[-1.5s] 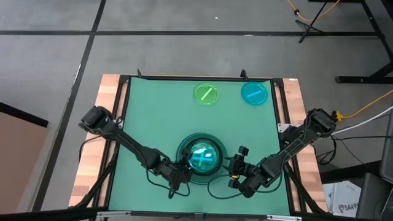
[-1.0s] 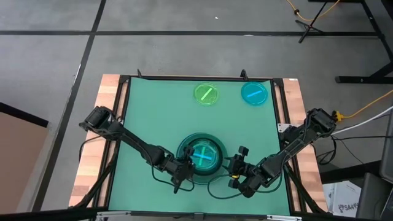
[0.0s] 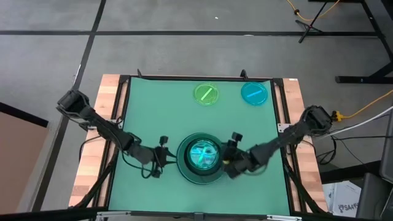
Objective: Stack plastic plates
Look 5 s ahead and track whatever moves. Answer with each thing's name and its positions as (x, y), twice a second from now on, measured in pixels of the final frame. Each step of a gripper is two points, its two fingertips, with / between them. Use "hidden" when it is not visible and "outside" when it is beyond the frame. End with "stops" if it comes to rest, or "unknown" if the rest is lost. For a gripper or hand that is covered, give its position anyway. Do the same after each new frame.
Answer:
translucent green plastic plate: (206, 94) (206, 94) (206, 94) (206, 94) (206, 94) (206, 94) (205, 93) (206, 92) (205, 92) (203, 97) (199, 115)
robot's left gripper: (177, 158)/(176, 162) (176, 145)/(175, 149) (176, 142)/(176, 145) (176, 140)/(177, 143) (177, 132)/(178, 136) stops
robot's right gripper: (218, 149)/(221, 143) (207, 131)/(208, 125) (205, 128)/(204, 121) (212, 118)/(212, 113) (213, 111)/(213, 106) (206, 108)/(206, 102) (208, 105)/(209, 100) (208, 103)/(208, 101) (207, 103)/(207, 103) (204, 106)/(204, 106) (200, 125)/(200, 125)

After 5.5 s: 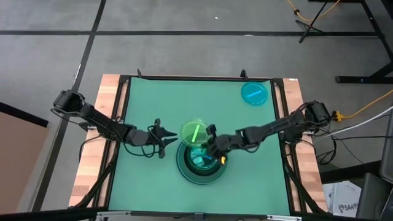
translucent green plastic plate: (195, 133) (198, 140) (201, 147) (203, 154) stops
robot's left gripper: (177, 135)/(178, 139) (176, 143)/(176, 147) (175, 144)/(175, 148) (175, 144)/(175, 148) (175, 144)/(175, 148) (175, 144)/(175, 148) (175, 143)/(176, 147) (177, 142)/(177, 145) stops
robot's right gripper: (202, 145)/(202, 145) (206, 159)/(206, 159) (207, 161)/(207, 161) (209, 167)/(209, 167) (209, 167)/(209, 166) (212, 167)/(210, 161) (219, 158)/(217, 152) (231, 132)/(232, 126) (241, 113)/(243, 108) (246, 105)/(249, 101) (243, 102)/(247, 99)

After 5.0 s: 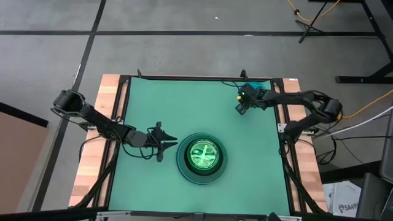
translucent blue plastic plate: (254, 93) (254, 93) (254, 92) (249, 93) (233, 102) (217, 119) (206, 139) (204, 152) stops
robot's left gripper: (177, 140)/(178, 143) (177, 140)/(178, 143) (177, 140)/(178, 143) (177, 142)/(177, 145) (176, 145)/(176, 149) (176, 146)/(176, 149) (176, 146)/(176, 149) (176, 145)/(176, 149) (176, 145)/(176, 149) (177, 144)/(176, 148) (172, 126)/(172, 130)
robot's right gripper: (243, 102)/(247, 99) (243, 100)/(247, 97) (244, 99)/(245, 99) (242, 101)/(242, 101) (232, 109)/(232, 109) (220, 130)/(220, 130) (214, 150)/(214, 150) (213, 161)/(213, 161) (213, 162)/(212, 159) (216, 161)/(214, 154) (222, 144)/(221, 137)

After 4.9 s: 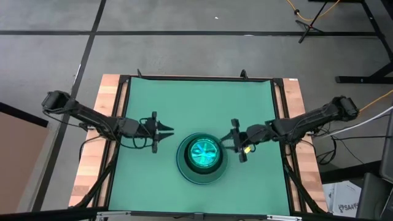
robot's left gripper: (174, 131)/(174, 134) (164, 120)/(165, 123) (160, 119)/(161, 122) (160, 119)/(161, 123) (160, 120)/(161, 123) (159, 121)/(159, 125) (156, 122)/(156, 126) (155, 123)/(155, 125) (155, 124)/(155, 125) stops
robot's right gripper: (221, 149)/(219, 141) (230, 129)/(230, 122) (237, 121)/(238, 115) (241, 120)/(242, 114) (242, 121)/(243, 115) (242, 121)/(243, 116) (242, 121)/(243, 115) (247, 121)/(247, 115) (249, 121)/(249, 115) (249, 121)/(249, 120) (249, 123)/(249, 123)

